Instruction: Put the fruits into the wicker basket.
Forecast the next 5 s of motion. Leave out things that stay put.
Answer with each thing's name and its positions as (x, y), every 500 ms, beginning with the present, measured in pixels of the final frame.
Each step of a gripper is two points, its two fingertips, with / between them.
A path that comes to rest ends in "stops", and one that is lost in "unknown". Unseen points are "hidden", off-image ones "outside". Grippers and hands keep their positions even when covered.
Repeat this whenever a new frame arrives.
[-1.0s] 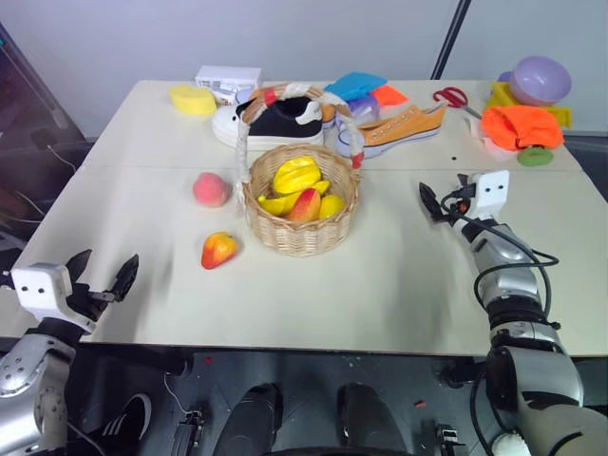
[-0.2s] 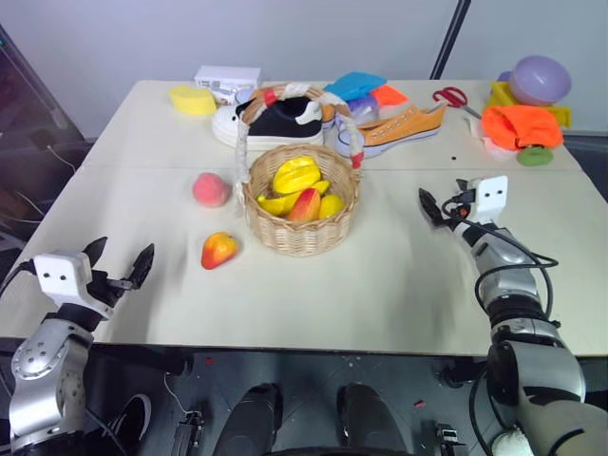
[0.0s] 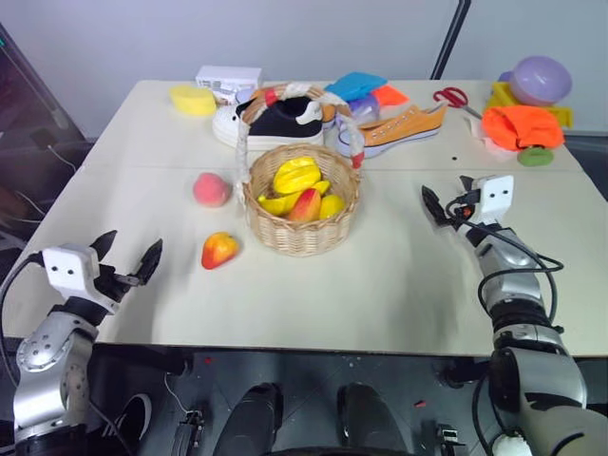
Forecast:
red and yellow pear: (219, 250) (219, 250) (222, 247) (226, 246) (247, 166) (295, 182) (286, 191) stops
left gripper: (117, 230)/(161, 238) (178, 222)/(215, 237) (207, 226)/(239, 245) (217, 233)/(245, 248) (237, 154)/(271, 169) (295, 140)/(333, 160) (192, 179)/(226, 196) (199, 166)/(233, 175) (203, 165)/(235, 172) (203, 169)/(234, 177) (202, 174)/(234, 182)
right gripper: (422, 185)/(460, 176) (403, 261)/(413, 217) (347, 278)/(356, 230) (343, 271)/(354, 222) (350, 219)/(371, 180) (354, 210)/(382, 174) (354, 239)/(374, 197) (342, 243)/(362, 197) (338, 243)/(357, 196) stops

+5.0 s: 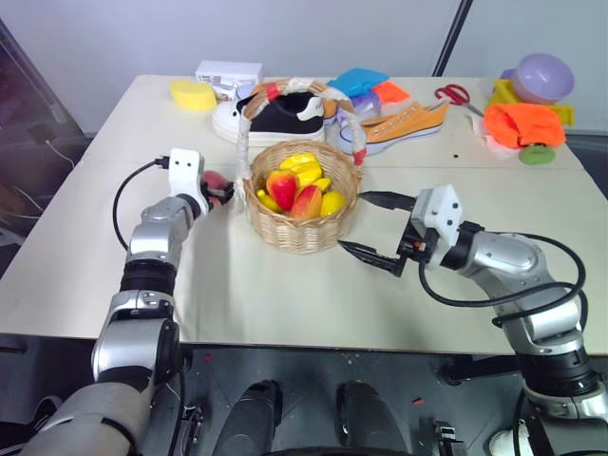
red and yellow pear: (282, 190) (282, 190) (281, 189) (280, 189) (277, 188) (275, 187) (275, 178) (348, 162) (417, 166) (451, 179) (485, 192)
pink peach: (212, 188) (239, 185) (272, 181) (305, 178) (304, 173) (304, 170) (305, 164) (381, 153) (453, 163) (487, 180) (521, 198)
wicker basket: (301, 182) (301, 182) (301, 182) (301, 182) (299, 182) (297, 181) (297, 172) (380, 156) (450, 164) (480, 182) (510, 200)
yellow starfruit: (298, 172) (298, 172) (298, 172) (298, 172) (297, 172) (295, 173) (294, 172) (370, 155) (440, 162) (472, 178) (504, 194)
yellow banana: (292, 199) (292, 199) (292, 199) (292, 199) (290, 199) (288, 199) (286, 189) (357, 175) (425, 180) (459, 196) (493, 211)
red-orange mango: (306, 204) (306, 205) (305, 205) (305, 206) (303, 206) (302, 205) (299, 197) (370, 185) (434, 193) (463, 208) (492, 223)
yellow lemon: (333, 204) (333, 204) (333, 204) (333, 204) (329, 204) (328, 204) (324, 202) (394, 196) (460, 209) (489, 226) (519, 243)
left gripper: (202, 174)/(234, 182) (229, 163)/(261, 176) (260, 148)/(295, 165) (292, 133)/(329, 155) (236, 165)/(272, 190) (163, 199)/(200, 228) (159, 204)/(197, 233) (196, 190)/(228, 220) (241, 188)/(266, 222) (268, 192)/(288, 227) (295, 196)/(311, 233)
right gripper: (337, 240)/(357, 195) (347, 231)/(370, 189) (359, 219)/(386, 181) (371, 207)/(402, 174) (351, 181)/(387, 156) (330, 153)/(371, 136) (346, 145)/(364, 143) (436, 137)/(457, 140) (515, 152)/(539, 156) (546, 172)/(572, 178) (577, 193)/(606, 200)

